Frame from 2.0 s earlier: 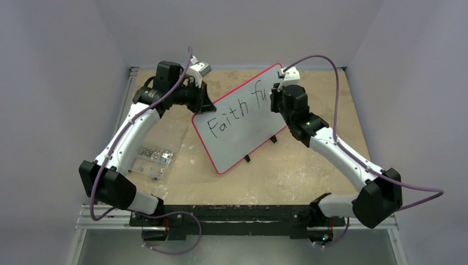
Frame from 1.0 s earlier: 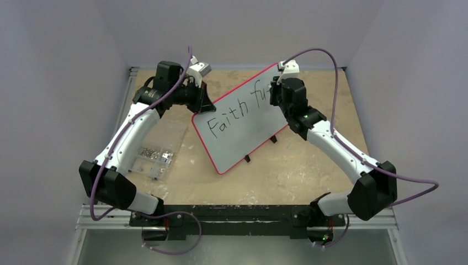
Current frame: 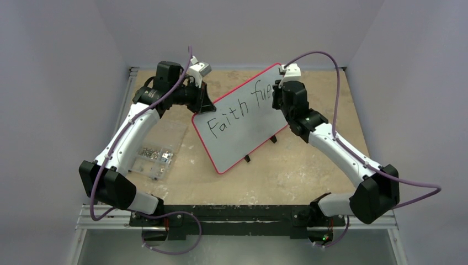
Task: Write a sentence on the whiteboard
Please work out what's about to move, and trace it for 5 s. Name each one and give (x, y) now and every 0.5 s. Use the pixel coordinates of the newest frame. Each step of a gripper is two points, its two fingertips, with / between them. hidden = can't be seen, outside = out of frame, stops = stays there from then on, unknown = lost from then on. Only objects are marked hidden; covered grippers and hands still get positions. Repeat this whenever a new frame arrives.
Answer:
white marker pen: (277, 92) (277, 86) (276, 79) (277, 91) (277, 95) (279, 89) (287, 88) (293, 86) stops
robot's right gripper: (275, 92)/(277, 92) (277, 88)/(280, 87) (275, 80)/(277, 79) (275, 97)/(277, 96) (276, 96)/(278, 96) (278, 92)/(280, 92) (286, 89)/(288, 89) (293, 85)/(295, 85) stops

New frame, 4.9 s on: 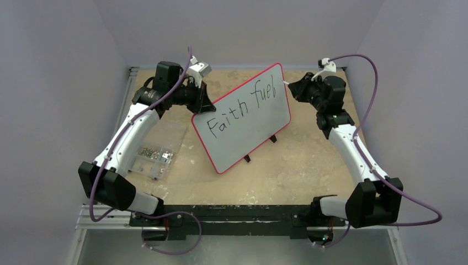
white marker pen: (291, 85) (290, 86) (288, 87) (285, 87) (283, 91) (285, 93) (285, 94) (285, 95) (278, 100) (269, 107) (249, 126)
robot's right gripper: (291, 85)/(292, 85) (289, 85)/(290, 85) (286, 87)/(288, 87) (284, 86)/(286, 87) (282, 89)/(284, 90) (284, 92)/(285, 92) (287, 94)/(288, 94) (285, 94)/(286, 95) (285, 95)/(287, 95) (271, 101)/(273, 101) (248, 125)/(250, 124)

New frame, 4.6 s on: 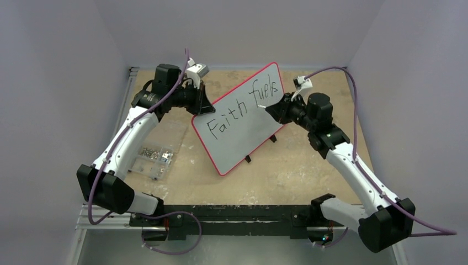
white marker pen: (267, 108) (245, 130) (237, 141) (231, 148) (229, 152) (232, 152) (235, 148) (236, 143) (233, 141) (233, 143) (235, 146)
robot's left gripper: (213, 108)/(214, 109) (208, 111)/(209, 112) (205, 110)/(206, 111) stops
robot's right gripper: (267, 108)/(269, 107) (246, 128)/(247, 127) (235, 143)/(236, 141) (230, 146)/(231, 144) (227, 152)/(228, 151) (231, 152)/(232, 150) (235, 147)/(236, 146) (235, 143)/(236, 141) (232, 140)/(233, 139) (232, 143)/(233, 142) (235, 146)/(236, 145)

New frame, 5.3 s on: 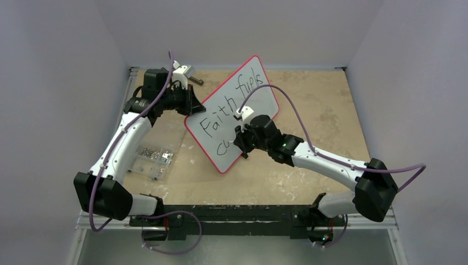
white marker pen: (236, 142) (233, 140) (232, 140) (235, 136) (236, 135) (237, 139) (238, 140) (237, 132) (240, 138) (243, 137) (248, 132)
robot's right gripper: (235, 141)/(236, 140) (231, 137)/(232, 136) (231, 141)/(232, 140) (233, 133)/(235, 132) (234, 134)/(236, 133) (238, 143)/(240, 142) (238, 138)/(240, 137) (235, 129)/(236, 128) (239, 139)/(240, 138) (240, 138)/(241, 137) (242, 129)/(243, 129)

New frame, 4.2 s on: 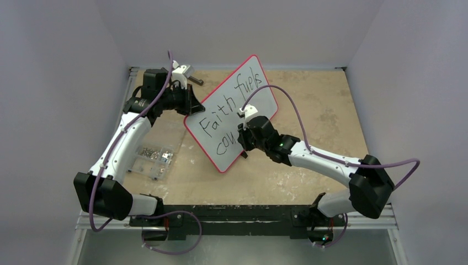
white marker pen: (241, 140) (245, 135) (250, 130) (252, 129) (251, 129) (248, 129) stops
robot's right gripper: (239, 139)/(241, 138) (242, 134)/(243, 133) (244, 126)/(245, 125) (254, 126)/(256, 125) (250, 126)/(252, 126) (247, 127)/(249, 126) (242, 128)/(244, 127) (241, 127)/(243, 126) (243, 131)/(245, 131) (245, 134)/(246, 134) (243, 128)/(244, 128)

